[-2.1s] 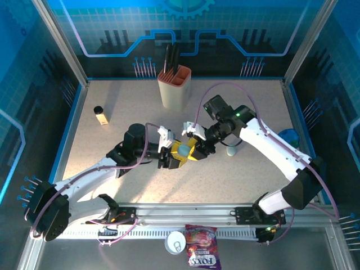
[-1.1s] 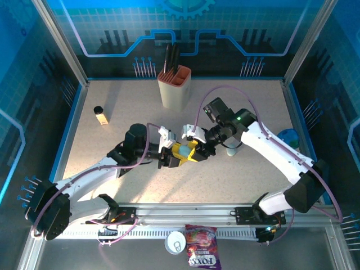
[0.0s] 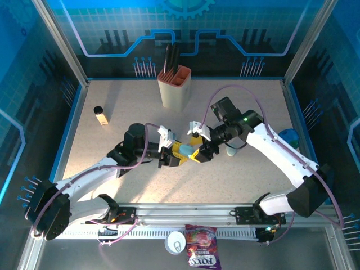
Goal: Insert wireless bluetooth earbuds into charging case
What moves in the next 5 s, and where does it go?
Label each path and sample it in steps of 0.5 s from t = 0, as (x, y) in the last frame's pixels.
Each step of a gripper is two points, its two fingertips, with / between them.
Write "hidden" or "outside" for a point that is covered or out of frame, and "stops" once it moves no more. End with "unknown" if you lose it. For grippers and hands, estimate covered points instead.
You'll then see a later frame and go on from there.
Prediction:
light blue charging case: (187, 150) (186, 148) (185, 148) (179, 144) (173, 141) (170, 142) (167, 144) (165, 142) (155, 134) (142, 124) (132, 118)
light blue earbud: hidden hidden hidden hidden (182, 152) (182, 152) hidden hidden hidden (191, 157) (191, 157)
white earbud: hidden hidden hidden hidden (185, 154) (185, 154) (186, 154) (191, 155) hidden (194, 155) (194, 155)
robot's left gripper: (187, 151)/(187, 157) (187, 148)/(187, 155) (185, 150)/(186, 157) (178, 143)/(180, 150) (174, 140)/(176, 147) (172, 142)/(174, 149) (169, 143)/(171, 150) (167, 142)/(170, 149) (156, 133)/(161, 139) (140, 123)/(146, 127) (132, 119)/(139, 122)
robot's right gripper: (191, 154)/(192, 142) (192, 149)/(194, 137) (194, 133)/(200, 121) (198, 124)/(207, 122) (183, 142)/(192, 140) (178, 147)/(189, 141) (180, 150)/(191, 143) (188, 154)/(199, 146) (195, 155)/(205, 146) (188, 148)/(196, 142) (184, 150)/(190, 146)

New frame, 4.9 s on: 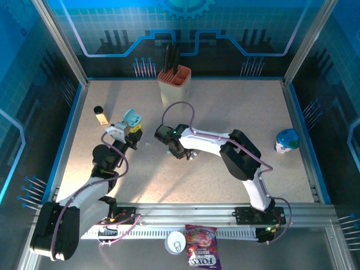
light blue charging case: (132, 118) (132, 118) (132, 117) (132, 117) (132, 117) (135, 118) (144, 123) (156, 131) (169, 138) stops
light blue earbud: (191, 157) (191, 157) (192, 158) hidden hidden hidden hidden hidden (175, 141) (174, 142) (173, 143)
robot's left gripper: (132, 120)/(139, 122) (132, 119)/(139, 121) (133, 118)/(139, 121) (132, 118)/(139, 121) (132, 118)/(139, 121) (133, 118)/(139, 121) (146, 123)/(151, 128) (164, 135)/(167, 141) (171, 140)/(172, 146) (172, 144)/(173, 150) (172, 144)/(173, 150)
robot's right gripper: (183, 149)/(189, 145) (187, 151)/(192, 147) (189, 152)/(193, 149) (188, 156)/(192, 152) (190, 157)/(194, 153) (191, 156)/(193, 154) (193, 146)/(197, 144) (192, 137)/(195, 135) (179, 138)/(181, 135) (173, 140)/(174, 138) (173, 142)/(175, 139)

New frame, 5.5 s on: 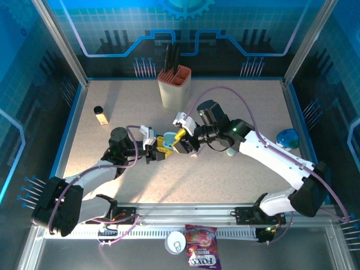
light blue charging case: (171, 141) (163, 131) (151, 123) (124, 115) (117, 114) (115, 115) (127, 113) (154, 118) (166, 122) stops
light blue earbud: (171, 145) (165, 135) (155, 125) (128, 116) (121, 114) (120, 115) (132, 115) (158, 120) hidden hidden hidden
light blue earbud: hidden (169, 151) (169, 151) hidden hidden hidden hidden (169, 127) hidden hidden hidden
robot's left gripper: (172, 143)/(173, 149) (165, 133)/(167, 139) (150, 123)/(154, 128) (125, 117)/(132, 118) (116, 117)/(122, 117) (117, 118)/(123, 118) (126, 116)/(132, 117) (156, 121)/(162, 125) (169, 125)/(174, 130) stops
robot's right gripper: (173, 142)/(176, 135) (182, 136)/(187, 131) (175, 143)/(180, 140) (163, 148)/(166, 144) (167, 150)/(170, 146) (168, 149)/(169, 146) (176, 144)/(177, 142) (173, 125)/(175, 124) (168, 124)/(169, 123) stops

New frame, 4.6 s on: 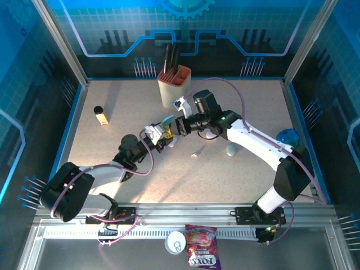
light blue charging case: (168, 123) (168, 124) (169, 124) (170, 125) (172, 126) (174, 127) (176, 128) (177, 127) (178, 127) (184, 130) (191, 133)
robot's left gripper: (169, 124)/(174, 130) (170, 125)/(174, 130) (170, 125)/(174, 131) (170, 125)/(175, 131) (174, 132)/(178, 137) (174, 130)/(178, 136) (176, 126)/(180, 132) (177, 125)/(181, 131) (175, 123)/(181, 132) (169, 123)/(181, 137) (160, 124)/(176, 134)
robot's right gripper: (168, 125)/(169, 125) (169, 125)/(170, 124) (168, 126)/(172, 125) (174, 123)/(180, 121) (180, 116)/(183, 114) (177, 122)/(181, 120) (183, 124)/(189, 125) (179, 121)/(181, 123) (180, 121)/(181, 123) (191, 123)/(194, 124) (195, 130)/(200, 131)

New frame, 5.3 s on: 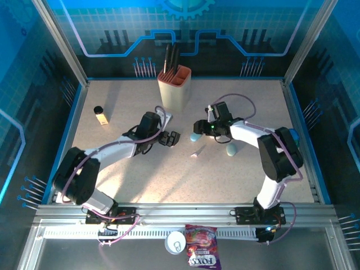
white charging case: (171, 141) (171, 141) (171, 141) (170, 140) (171, 133) (177, 127) (180, 124) (183, 121) (195, 123) (194, 129) (189, 135)
robot's left gripper: (162, 126)/(177, 134) (163, 132)/(176, 139) (165, 136)/(175, 141) (166, 136)/(173, 138) (166, 127)/(173, 124) (175, 125)/(178, 119) (177, 122)/(180, 117) (175, 123)/(181, 112) (173, 107)/(181, 114) (183, 123)/(184, 137) (189, 133)/(188, 142)
robot's right gripper: (196, 127)/(206, 128) (201, 125)/(212, 125) (201, 126)/(212, 126) (201, 125)/(211, 125) (197, 127)/(207, 124) (184, 130)/(193, 126) (181, 124)/(185, 123) (185, 123)/(186, 122) (201, 122)/(202, 121) (200, 130)/(200, 129) (192, 136)/(193, 135)

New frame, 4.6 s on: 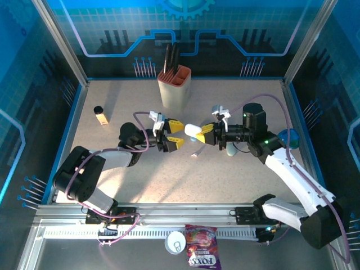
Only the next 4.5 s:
white charging case: (193, 130) (188, 136) (188, 134) (186, 137) (181, 141) (181, 141) (178, 141) (174, 141) (172, 141) (169, 141)
robot's left gripper: (185, 126)/(185, 139) (189, 133)/(188, 141) (189, 134)/(188, 137) (187, 138)/(187, 141) (181, 142)/(181, 145) (181, 142)/(182, 146) (181, 143)/(182, 146) (174, 142)/(175, 145) (169, 142)/(170, 145) (169, 142)/(170, 145)
robot's right gripper: (198, 131)/(198, 130) (192, 136)/(193, 135) (191, 132)/(195, 126) (198, 118)/(205, 113) (204, 133)/(211, 134) (197, 151)/(204, 153) (193, 151)/(198, 153) (186, 147)/(191, 148) (186, 149)/(192, 148) (188, 155)/(196, 153)

